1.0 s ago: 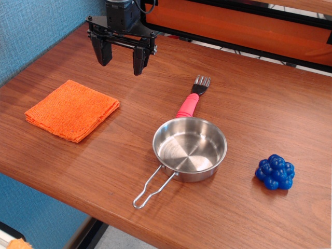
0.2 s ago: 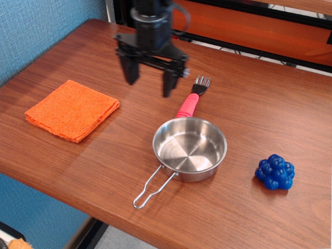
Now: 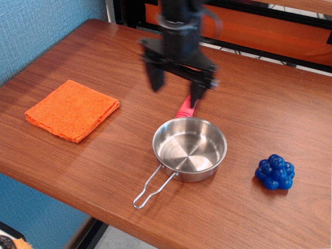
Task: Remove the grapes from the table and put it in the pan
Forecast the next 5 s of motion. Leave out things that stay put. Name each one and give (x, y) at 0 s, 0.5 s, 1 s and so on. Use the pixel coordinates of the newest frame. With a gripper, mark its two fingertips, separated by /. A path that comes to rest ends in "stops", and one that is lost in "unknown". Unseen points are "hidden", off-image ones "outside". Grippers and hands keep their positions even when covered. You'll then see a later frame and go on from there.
blue toy grapes: (275, 172) (275, 172) (275, 172) (275, 172) (273, 171) (262, 161) (263, 161) (236, 128) (190, 129) (183, 137) (185, 139)
black robot gripper: (156, 92)/(192, 108) (219, 124)/(255, 152) (247, 140)/(282, 172) (258, 154)/(292, 185) (249, 157)/(282, 188) (237, 160)/(268, 188) (240, 161)/(270, 187) (213, 132)/(246, 154) (169, 136)/(202, 155) (162, 145)/(194, 163) (164, 146)/(196, 165)

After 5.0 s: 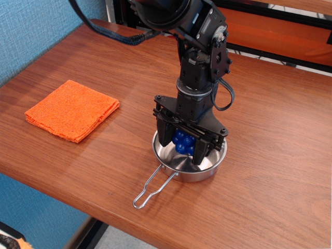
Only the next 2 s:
blue toy grapes: (185, 139) (183, 146) (178, 157) stops
black robot gripper: (164, 146)/(196, 165) (164, 140)/(197, 159) (162, 129)/(199, 149) (139, 105)/(176, 121) (104, 82)/(140, 91)

